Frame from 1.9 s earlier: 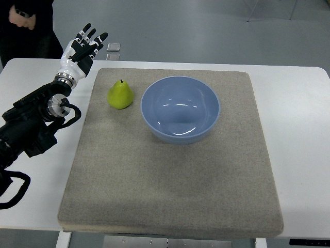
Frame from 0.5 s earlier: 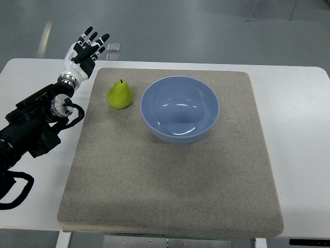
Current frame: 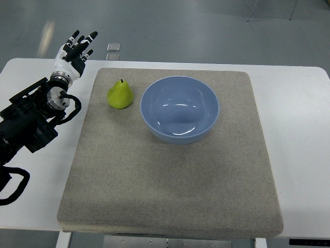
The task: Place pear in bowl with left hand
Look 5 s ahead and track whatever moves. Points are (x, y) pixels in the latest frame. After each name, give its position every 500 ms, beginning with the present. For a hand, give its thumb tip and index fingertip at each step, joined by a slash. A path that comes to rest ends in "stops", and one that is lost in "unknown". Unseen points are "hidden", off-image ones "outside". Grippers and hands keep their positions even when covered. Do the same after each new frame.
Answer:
green pear: (120, 96) (120, 96) (120, 96) (120, 96) (120, 96) (120, 96) (120, 96) (121, 97) (121, 98) (123, 87) (137, 66)
black and white robot hand: (97, 33)/(78, 31) (95, 24)/(75, 8) (124, 67)/(125, 30) (117, 87)/(138, 54) (111, 98)/(141, 70) (109, 104)/(138, 80) (109, 110)/(138, 87) (113, 112)/(140, 89) (114, 112)/(135, 95) (118, 102)/(138, 84) (132, 83)/(153, 63)

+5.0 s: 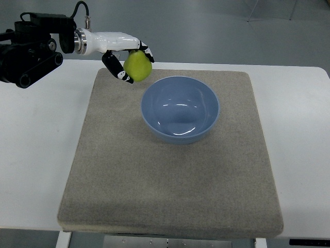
green pear: (138, 66) (172, 74) (179, 94) (179, 107) (182, 124) (176, 120) stops
black and white robot hand: (133, 83)/(154, 62) (164, 92)/(190, 72) (170, 111)/(196, 92) (171, 123)/(197, 105) (168, 127)/(206, 97) (168, 120)/(205, 87) (156, 73)/(173, 35) (143, 39)/(139, 3) (125, 32)/(104, 14) (117, 33)/(101, 24) (109, 30)/(93, 24)

